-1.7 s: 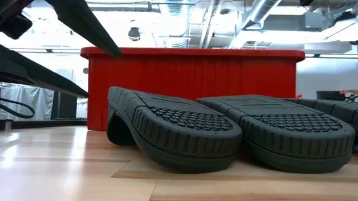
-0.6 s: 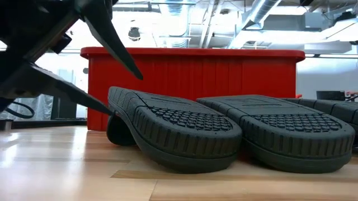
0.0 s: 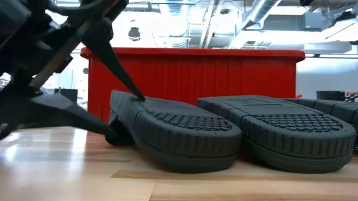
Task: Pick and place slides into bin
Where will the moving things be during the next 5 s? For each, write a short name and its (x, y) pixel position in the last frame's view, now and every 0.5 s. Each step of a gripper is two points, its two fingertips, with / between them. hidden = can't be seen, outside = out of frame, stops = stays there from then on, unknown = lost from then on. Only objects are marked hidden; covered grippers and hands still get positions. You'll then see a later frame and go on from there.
black slide sandal: (175, 131) (157, 96) (140, 61) (127, 24) hidden hidden hidden (163, 12) (168, 32) (167, 49) (169, 53)
robot's left gripper: (142, 109)/(117, 138) (157, 103)/(142, 126) (127, 98)/(120, 109) outside outside outside outside outside (166, 30)/(167, 29) (163, 44)/(164, 41) (169, 48)/(170, 45)

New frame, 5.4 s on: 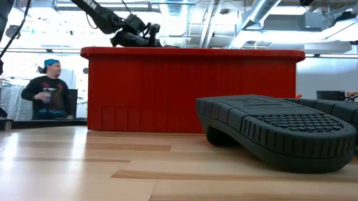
robot's left gripper: (170, 58)/(171, 55) (169, 66)/(170, 63) (173, 74)/(174, 71) (173, 76)/(174, 73) (175, 77)/(177, 74) (176, 78)/(177, 76) (176, 78)/(177, 76) (176, 80)/(176, 78) (171, 84)/(173, 82) (171, 87)/(173, 85) (169, 90)/(171, 88)

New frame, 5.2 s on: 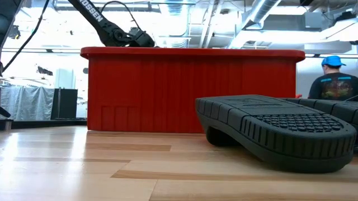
robot's left gripper: (169, 89)/(171, 87) (170, 89)/(173, 86) (172, 89)/(175, 86) (171, 90)/(175, 86) (169, 92)/(175, 86) (165, 97)/(171, 92) (171, 85)/(176, 79) (170, 87)/(176, 81) (189, 64)/(192, 56) (188, 38)/(190, 32) outside

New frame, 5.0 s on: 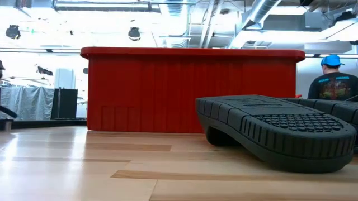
robot's right gripper: outside outside outside outside outside (320, 15)/(320, 15) (341, 59)/(341, 59) (323, 91)/(327, 97) (315, 100)/(326, 121) (310, 100)/(318, 122) (306, 104)/(314, 125)

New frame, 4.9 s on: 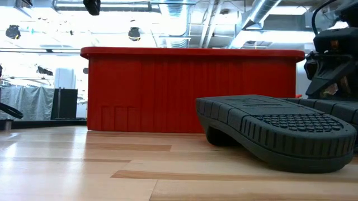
black slide sandal: (333, 119) (333, 121) (333, 117) (328, 91) (316, 31) (286, 4) (250, 9) (238, 18) (228, 34) (225, 51) (225, 59)
robot's right gripper: (307, 102)/(314, 123) (300, 107)/(308, 128) (298, 111)/(299, 114) (306, 83)/(306, 87) (297, 10)/(297, 14) outside outside outside (232, 21)/(231, 20) (228, 40)/(227, 39) (231, 47)/(231, 47)

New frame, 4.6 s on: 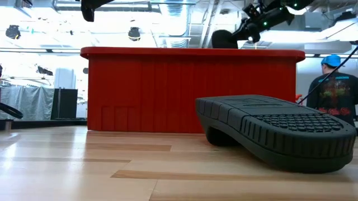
robot's right gripper: (228, 42)/(227, 42) (231, 50)/(231, 49) (225, 60)/(225, 60) (227, 65)/(227, 65) (229, 68)/(229, 67) (228, 67)/(228, 67) (228, 66)/(228, 66) (226, 68)/(225, 67) stops

